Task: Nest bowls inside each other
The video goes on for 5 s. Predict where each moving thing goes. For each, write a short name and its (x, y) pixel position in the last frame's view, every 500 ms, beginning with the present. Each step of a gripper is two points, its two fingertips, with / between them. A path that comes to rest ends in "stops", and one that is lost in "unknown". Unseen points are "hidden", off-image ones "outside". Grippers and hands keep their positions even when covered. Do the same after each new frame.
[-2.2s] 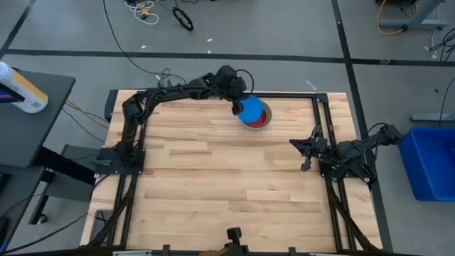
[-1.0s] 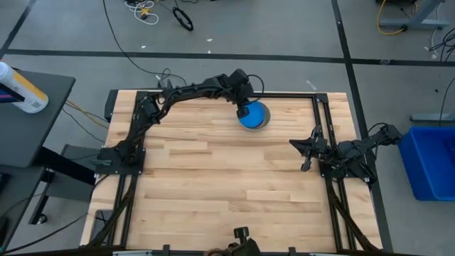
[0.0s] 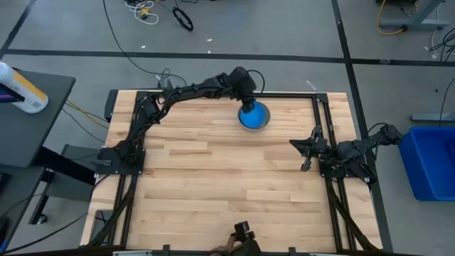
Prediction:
robot's left gripper: (252, 93)/(255, 100) (254, 94)/(254, 94) (245, 99)/(245, 99) (256, 102)/(256, 102) (254, 102)/(254, 102) (257, 103)/(257, 103) (262, 101)/(262, 101) (249, 114)/(249, 114) (186, 145)/(186, 145) (175, 157)/(175, 157) (175, 153)/(175, 155)

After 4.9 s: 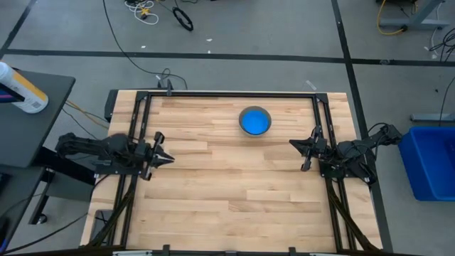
robot's left gripper: (174, 158)/(174, 161) (177, 151)/(177, 153) (178, 144)/(178, 145) stops
robot's right gripper: (289, 141)/(289, 140) (289, 141)/(289, 140) (290, 140)/(290, 140) (288, 163)/(288, 162) (284, 149)/(284, 149) (284, 143)/(284, 143) (285, 153)/(285, 152) stops

